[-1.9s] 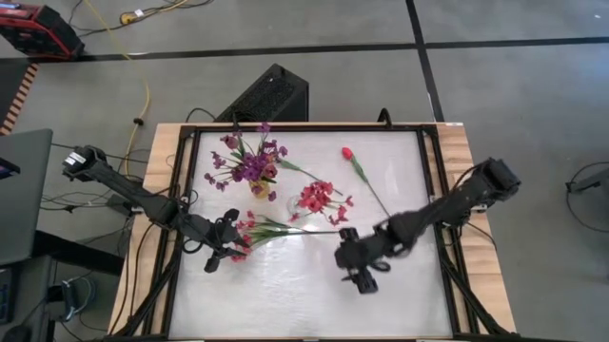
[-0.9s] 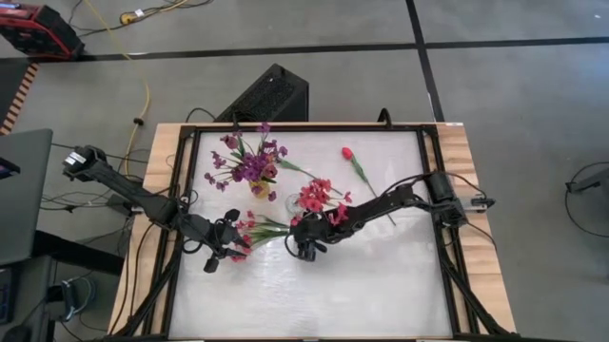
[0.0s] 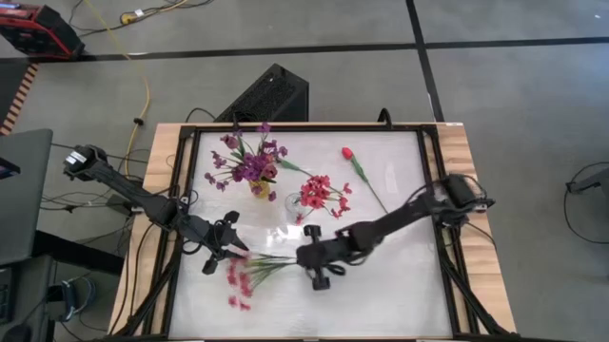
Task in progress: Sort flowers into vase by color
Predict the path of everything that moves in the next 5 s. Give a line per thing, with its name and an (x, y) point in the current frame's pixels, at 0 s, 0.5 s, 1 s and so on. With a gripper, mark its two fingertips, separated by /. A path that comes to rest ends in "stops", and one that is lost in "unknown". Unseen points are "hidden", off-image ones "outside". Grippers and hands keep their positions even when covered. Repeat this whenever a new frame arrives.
pink flower bunch: (263, 273) (257, 256) (253, 254) (250, 245) (248, 226) (248, 208) (263, 194) (272, 183) stops
red flower bunch: (318, 196) (318, 196) (318, 196) (318, 195) (318, 194) (319, 194) (319, 193) (318, 190) (317, 187) (315, 185) (313, 181)
robot's left gripper: (248, 251)/(246, 258) (262, 253)/(259, 260) (279, 248)/(278, 256) (289, 245)/(288, 253) (286, 239)/(286, 239) (277, 202)/(277, 202) (286, 195)/(286, 195) (289, 195)/(289, 195) (287, 194)/(287, 194) (286, 196)/(288, 202) (276, 198)/(279, 209)
robot's right gripper: (298, 261)/(298, 261) (292, 256)/(292, 256) (278, 250)/(278, 250) (278, 248)/(278, 248) (281, 259)/(279, 241) (313, 255)/(314, 236) (317, 260)/(318, 241) (318, 260)/(319, 241) (318, 260)/(319, 241) (319, 261)/(319, 242) (335, 251)/(338, 233)

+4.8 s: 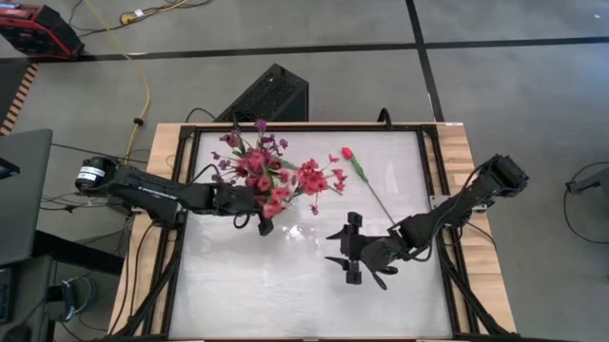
red tulip: (364, 180) (364, 180) (364, 180) (363, 180) (356, 181) (350, 182) (339, 256) (285, 224) (283, 209) (278, 203) (273, 197)
robot's left gripper: (283, 197)/(285, 207) (257, 203)/(258, 215) (242, 227)/(239, 241) (238, 242)/(233, 256) (240, 253)/(234, 266) (238, 249)/(232, 263) stops
robot's right gripper: (325, 257)/(327, 239) (352, 238)/(357, 222) (366, 202)/(376, 190) (365, 186)/(375, 178) (367, 193)/(367, 192) (347, 185)/(348, 185) (330, 252)/(330, 251) (287, 222)/(287, 222) (285, 206)/(285, 205) (282, 203)/(282, 203) (280, 198)/(280, 198)

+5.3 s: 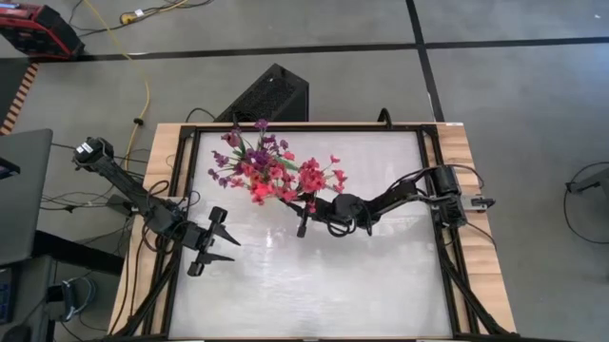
red flower bunch: (313, 181) (313, 181) (313, 181) (312, 179) (308, 175) (307, 173) (310, 174) (314, 177) (310, 176) (304, 188) (303, 191)
red tulip: (298, 169) (298, 169) (298, 169) (298, 169) (298, 169) (301, 165) (310, 145) (310, 130) (293, 134) (284, 148) (278, 155)
robot's right gripper: (279, 198)/(280, 196) (281, 206)/(282, 201) (318, 217)/(319, 202) (332, 193)/(337, 182) (314, 179)/(320, 169) (320, 181)/(321, 180) (329, 156)/(329, 156) (314, 154)/(314, 154) (290, 156)/(290, 156) (285, 170)/(285, 170) (283, 173)/(283, 172)

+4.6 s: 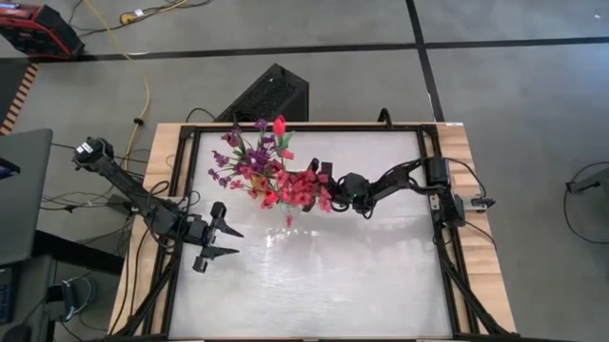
pink flower bunch: (269, 181) (272, 182) (278, 185) (280, 187) (285, 192) (285, 191) (285, 191) (285, 192) (285, 192) (285, 193) (284, 197)
red flower bunch: (303, 191) (303, 191) (305, 194) (302, 199) (311, 201) (310, 200) (310, 199) (310, 200) (310, 201) (309, 203) (304, 212)
red tulip: (278, 198) (278, 198) (280, 199) (283, 200) (293, 206) (291, 205) (291, 204) (290, 206) (290, 206) (289, 208) (285, 211)
red tulip: (283, 152) (276, 156) (269, 160) (267, 170) (265, 165) (265, 165) (265, 166) (264, 168) (265, 167) (265, 168) (267, 175)
robot's left gripper: (243, 238)/(239, 251) (243, 238)/(239, 251) (243, 238)/(239, 252) (243, 238)/(240, 252) (244, 238)/(240, 251) (244, 237)/(240, 250) (264, 213)/(266, 223) (275, 183)/(279, 191) (282, 176)/(286, 184) (284, 177)/(286, 180) (286, 182)/(286, 182)
robot's right gripper: (284, 171)/(284, 171) (283, 173)/(283, 173) (282, 176)/(282, 176) (281, 181)/(281, 180) (288, 184)/(288, 183) (289, 182)/(289, 182) (289, 183)/(289, 183) (288, 185)/(288, 185) (288, 186)/(288, 186) (288, 188)/(288, 186) (286, 193)/(289, 180)

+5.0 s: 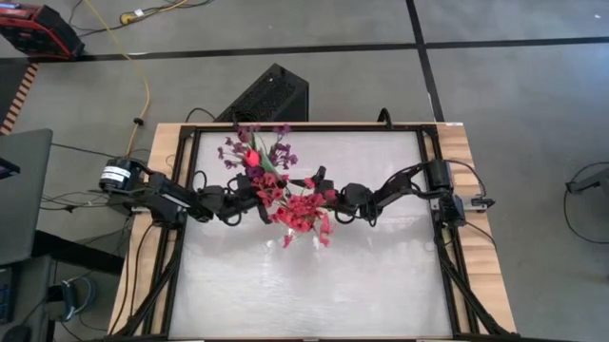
red flower bunch: (304, 212) (315, 202) (318, 199) (317, 195) (313, 179) (311, 180) stops
red tulip: (285, 211) (290, 207) (290, 207) (295, 207) (301, 204) (298, 205) stops
red tulip: (267, 175) (267, 178) (269, 181) (285, 185) (287, 189) (281, 193) (276, 197) (274, 200) (271, 203) stops
robot's left gripper: (286, 182)/(286, 182) (284, 183)/(284, 183) (287, 188)/(287, 188) (297, 194)/(297, 194) (297, 200)/(297, 200) (296, 202)/(296, 202) (283, 194)/(285, 202) (272, 205)/(272, 217) (242, 214)/(241, 225) (245, 209)/(243, 221) (246, 197)/(247, 209)
robot's right gripper: (286, 193)/(289, 180) (305, 193)/(310, 177) (322, 228)/(324, 212) (306, 242)/(308, 226) (301, 233)/(304, 218) (301, 231)/(303, 216) (301, 230)/(303, 215) (301, 230)/(304, 214) (315, 226)/(318, 210) (345, 211)/(347, 199) (363, 196)/(363, 195)

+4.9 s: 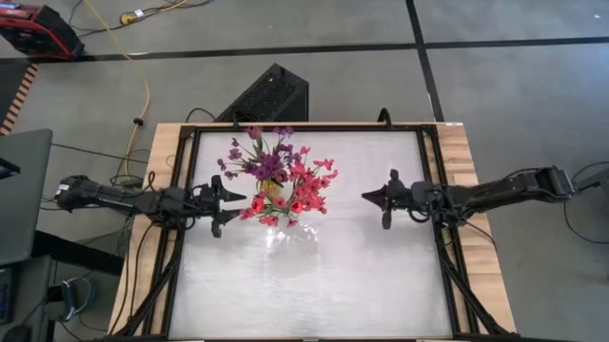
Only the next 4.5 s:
robot's left gripper: (246, 198)/(247, 210) (244, 186)/(247, 197) stops
robot's right gripper: (361, 195)/(361, 195) (371, 199)/(371, 198) (374, 194)/(374, 194) stops

